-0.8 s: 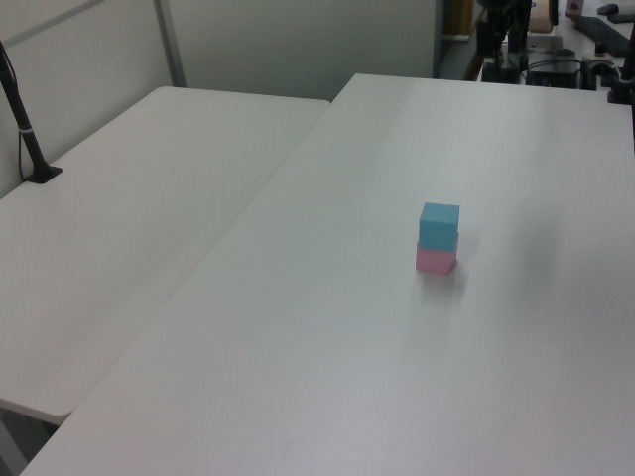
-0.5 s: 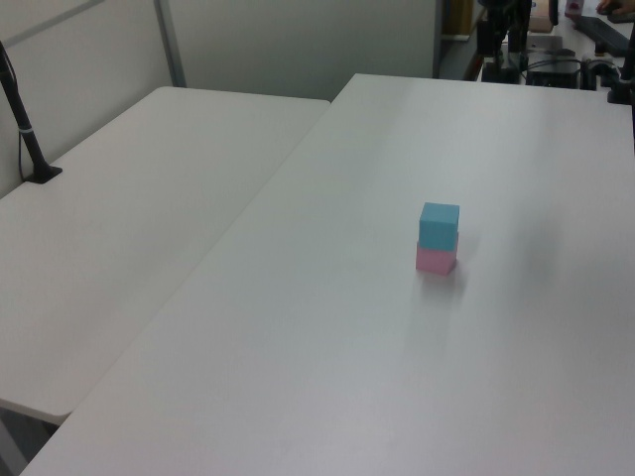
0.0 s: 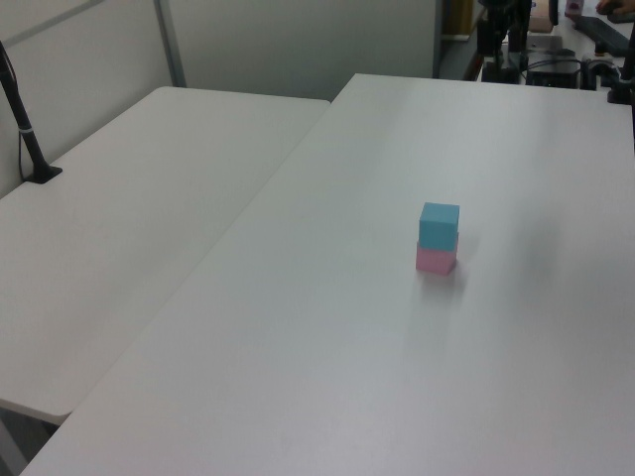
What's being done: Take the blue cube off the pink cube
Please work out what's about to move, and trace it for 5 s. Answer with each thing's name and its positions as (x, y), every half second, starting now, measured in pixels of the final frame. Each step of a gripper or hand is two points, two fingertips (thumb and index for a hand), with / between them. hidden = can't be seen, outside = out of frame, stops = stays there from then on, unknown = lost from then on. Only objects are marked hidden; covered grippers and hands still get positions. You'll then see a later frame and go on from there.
black robot gripper: (489, 65)/(514, 61) (489, 65)/(514, 61) (489, 64)/(514, 60) (489, 64)/(514, 60) (488, 66)/(513, 62) (484, 88)/(501, 74) (443, 148)/(455, 122) (428, 211)/(436, 181) (429, 221)/(436, 192) (435, 221)/(443, 196) (440, 224)/(447, 201)
human hand: (612, 14)/(597, 9) (622, 13)/(612, 9) (628, 12)/(621, 8) (629, 12)/(620, 6) outside (620, 14)/(606, 4) (622, 15)/(611, 7) outside outside outside outside

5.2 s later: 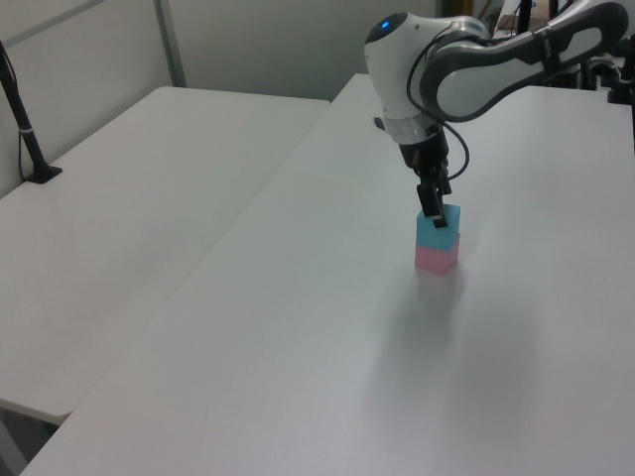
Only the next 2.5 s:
blue cube: (438, 226) (437, 207) (436, 174) (433, 176) stops
black robot gripper: (440, 226)/(447, 203) (436, 216)/(443, 194) (434, 180)/(440, 162) (428, 179)/(436, 162) (438, 141)/(451, 125) (465, 89)/(480, 75)

